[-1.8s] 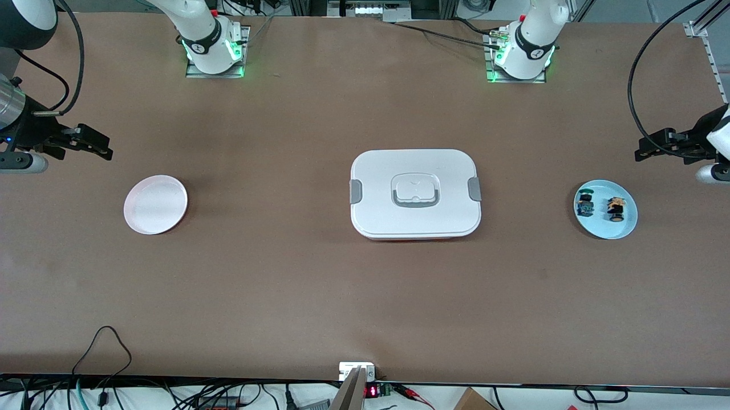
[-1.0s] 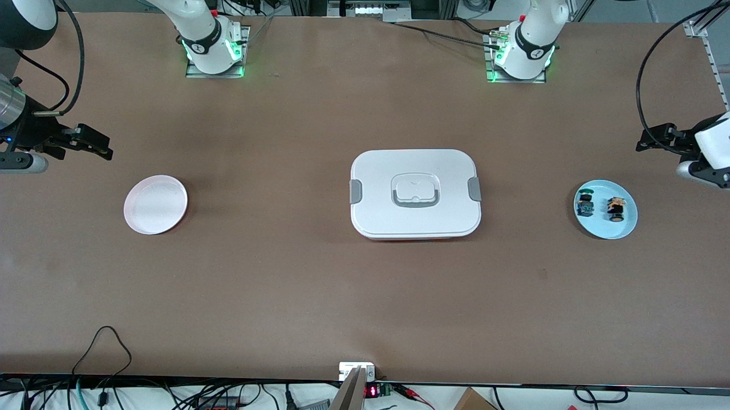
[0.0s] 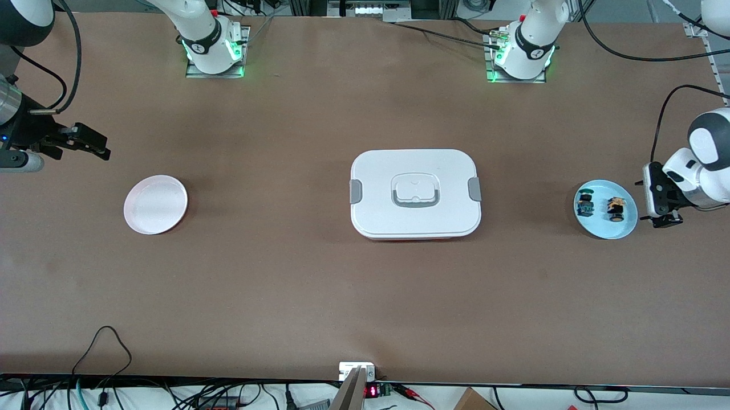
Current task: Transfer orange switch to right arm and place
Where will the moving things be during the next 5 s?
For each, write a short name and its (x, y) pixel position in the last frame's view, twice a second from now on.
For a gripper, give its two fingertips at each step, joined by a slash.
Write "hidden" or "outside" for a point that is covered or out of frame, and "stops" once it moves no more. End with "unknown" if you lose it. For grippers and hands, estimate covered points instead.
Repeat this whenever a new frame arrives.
orange switch: (616, 208) (616, 208) (616, 208) (616, 208) (616, 208) (616, 208) (612, 208) (608, 208) (546, 196) (483, 184) (446, 162)
robot's left gripper: (639, 186)/(644, 218) (630, 190)/(631, 219) (617, 194)/(617, 222) (615, 197)/(616, 224) (614, 199)/(614, 223) (613, 202)/(613, 223) (622, 203)/(622, 225) (603, 198)/(603, 221) (543, 185)/(539, 212) (480, 168)/(472, 199) (448, 145)/(438, 177)
robot's right gripper: (62, 156)/(106, 156) (60, 155)/(104, 156) (60, 155)/(105, 156) (61, 156)/(105, 156) (62, 156)/(106, 157) (62, 156)/(106, 157) (62, 156)/(106, 157) (63, 151)/(107, 152) (63, 151)/(107, 152) (85, 153)/(123, 150) (142, 144)/(161, 135)

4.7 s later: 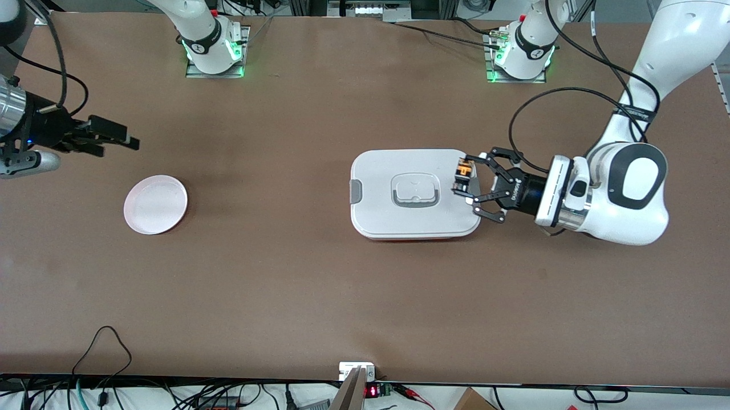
orange switch: (463, 175) (439, 156) (439, 148) stops
robot's left gripper: (464, 159)/(455, 190) (440, 139)/(431, 172) (439, 130)/(432, 162) stops
robot's right gripper: (103, 153)/(136, 147) (157, 141)/(172, 129) (218, 136)/(220, 123) (299, 139)/(299, 130) (376, 125)/(380, 115) (406, 142)/(412, 130) (427, 153)/(434, 139) (433, 157)/(439, 140) (438, 154)/(446, 134) (445, 151)/(450, 137) (446, 151)/(450, 141)

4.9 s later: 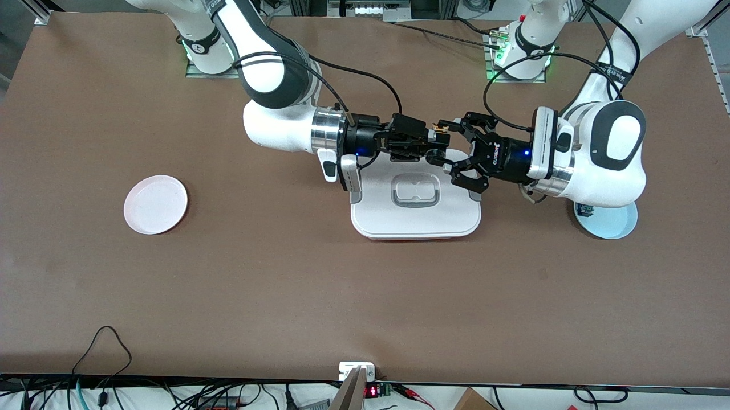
orange switch: (438, 145) (436, 146) (413, 156) (386, 167) (332, 175) (272, 181) (201, 190) (160, 199) (149, 203) stops
robot's left gripper: (437, 126)/(431, 158) (445, 124)/(437, 166) (524, 145)/(527, 187) (586, 142)/(584, 181) (600, 154)/(597, 198) (577, 166)/(588, 211) (625, 178)/(656, 219) (609, 168)/(654, 193) (601, 158)/(646, 167) (609, 156)/(655, 163) (616, 164)/(663, 171)
robot's right gripper: (446, 151)/(450, 141) (446, 151)/(450, 140) (438, 158)/(442, 148) (394, 174)/(399, 162) (344, 180)/(349, 169) (268, 183)/(274, 173) (197, 192)/(206, 181) (152, 209)/(160, 196) (145, 214)/(150, 200) (144, 210)/(147, 197) (150, 208)/(152, 195)

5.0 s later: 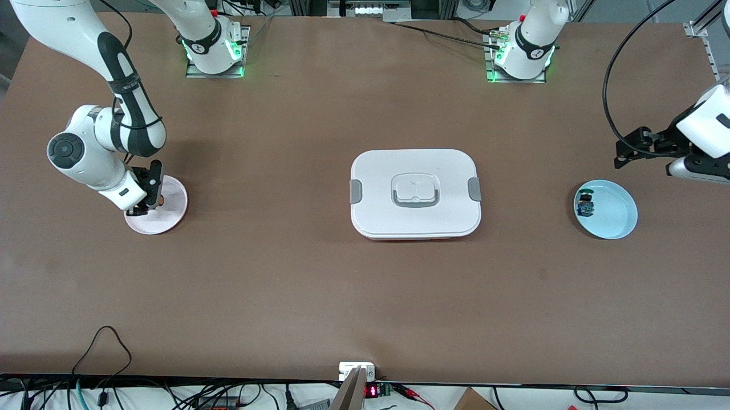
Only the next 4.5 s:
robot's right gripper: (150, 208)/(152, 195) (155, 210)/(157, 198) (153, 218)/(156, 194) (143, 226)/(149, 197) (128, 225)/(148, 195) (125, 202)/(154, 181) (133, 162)/(166, 148) (97, 159)/(136, 150) (84, 154)/(128, 157) (71, 163)/(115, 167)

